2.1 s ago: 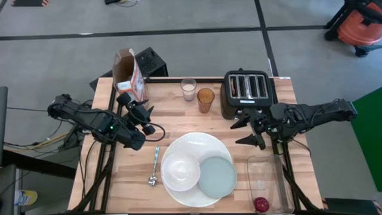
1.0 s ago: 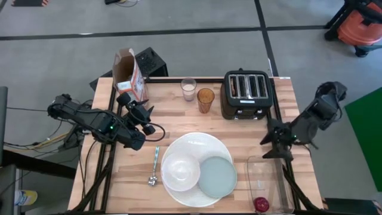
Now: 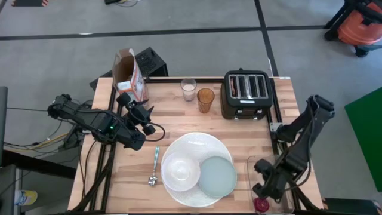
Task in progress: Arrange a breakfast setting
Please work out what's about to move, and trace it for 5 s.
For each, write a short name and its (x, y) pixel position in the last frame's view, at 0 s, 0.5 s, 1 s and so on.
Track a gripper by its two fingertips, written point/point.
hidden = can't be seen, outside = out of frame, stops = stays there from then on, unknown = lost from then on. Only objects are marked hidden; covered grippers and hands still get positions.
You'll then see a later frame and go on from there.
dark red apple: (261, 204) (261, 204) hidden hidden hidden hidden hidden hidden hidden hidden (229, 159)
robot's right gripper: (262, 195)/(274, 185) (263, 205)/(276, 197) (260, 210)/(273, 202) (258, 212)/(270, 203) (256, 206)/(267, 197) (257, 205)/(266, 197) (253, 180)/(262, 171) (233, 162)/(238, 150) (229, 171)/(231, 160) (226, 174)/(228, 162) (224, 174)/(225, 162)

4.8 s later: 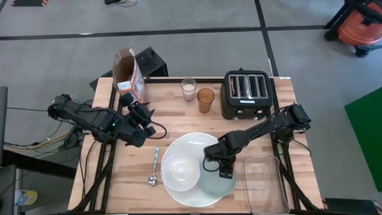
dark red apple: (229, 159) (228, 159) (227, 168) stops
robot's left gripper: (150, 103)/(154, 108) (150, 104)/(154, 109) (150, 104)/(153, 109) (150, 103)/(153, 109) (150, 103)/(153, 109) (150, 103)/(153, 109) (149, 101)/(153, 107) (150, 104)/(153, 110) (151, 108)/(153, 114) (150, 110)/(152, 116) (153, 109)/(156, 115)
robot's right gripper: (226, 173)/(227, 161) (223, 173)/(226, 162) (225, 176)/(228, 164) (225, 176)/(228, 163) (228, 175)/(232, 161) (217, 184)/(218, 168) (212, 162)/(216, 147) (219, 131)/(228, 119) (221, 110)/(232, 100) (225, 87)/(236, 81) (230, 87)/(241, 82)

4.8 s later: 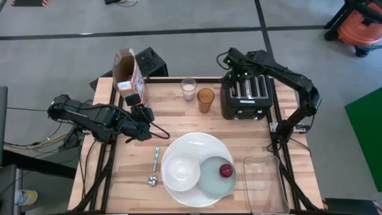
robot's left gripper: (151, 109)/(153, 115) (156, 110)/(160, 115) (158, 109)/(162, 114) (155, 100)/(160, 105) (153, 93)/(158, 97) (151, 87)/(156, 92) stops
robot's right gripper: (227, 85)/(239, 80) (230, 82)/(241, 78) (229, 85)/(239, 81) (224, 89)/(233, 85) (228, 85)/(237, 83) (229, 84)/(235, 83) (229, 83)/(233, 83) (230, 85)/(234, 85) (230, 87)/(233, 86) (231, 87)/(233, 87) (235, 83)/(236, 82)

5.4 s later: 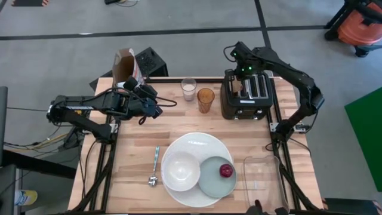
slice of brown toast: (236, 86) (238, 85) (241, 82) (232, 111) (223, 139) (216, 161) (214, 173) (212, 178) (210, 180) (210, 177) (209, 182)
robot's left gripper: (152, 88)/(156, 92) (152, 87)/(156, 92) (151, 86)/(155, 90) (150, 84)/(155, 89) (153, 80)/(158, 84) (156, 83)/(160, 88) (158, 86)/(162, 91) stops
robot's right gripper: (237, 79)/(238, 79) (240, 78)/(241, 78) (243, 79)/(244, 79) (236, 106)/(236, 105) (226, 136)/(226, 135) (215, 158)/(216, 157) (212, 170)/(212, 169) (209, 175)/(209, 174) (208, 176)/(208, 175) (206, 176)/(207, 173) (206, 174)/(207, 171)

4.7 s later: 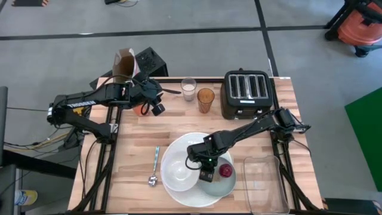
slice of brown toast: (209, 176) (209, 186) (209, 186) (209, 186) (210, 186) (210, 186) (209, 186) hidden (210, 182) (209, 182) hidden
robot's right gripper: (206, 176)/(207, 172) (208, 174)/(209, 170) (207, 193)/(208, 189) (204, 196)/(205, 193) (207, 193)/(208, 191) (207, 192)/(209, 189) (204, 199)/(206, 197) (204, 197)/(207, 196) (207, 194)/(210, 194) stops

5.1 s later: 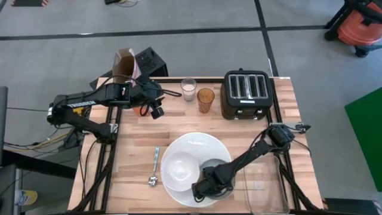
robot's left gripper: (162, 92)/(164, 97) (162, 92)/(164, 97) (163, 95)/(165, 101) (166, 98)/(167, 103) (166, 96)/(168, 102) (167, 91)/(169, 97) (167, 92)/(170, 98) (168, 95)/(171, 100) stops
robot's right gripper: (208, 193)/(211, 193) (202, 193)/(205, 192) (193, 203)/(196, 202) (191, 185)/(193, 183) (191, 190)/(193, 188) (199, 145)/(202, 143) (217, 117)/(219, 114) (253, 96)/(255, 93) (252, 117)/(253, 114) (242, 131)/(242, 128) (236, 141)/(236, 140)

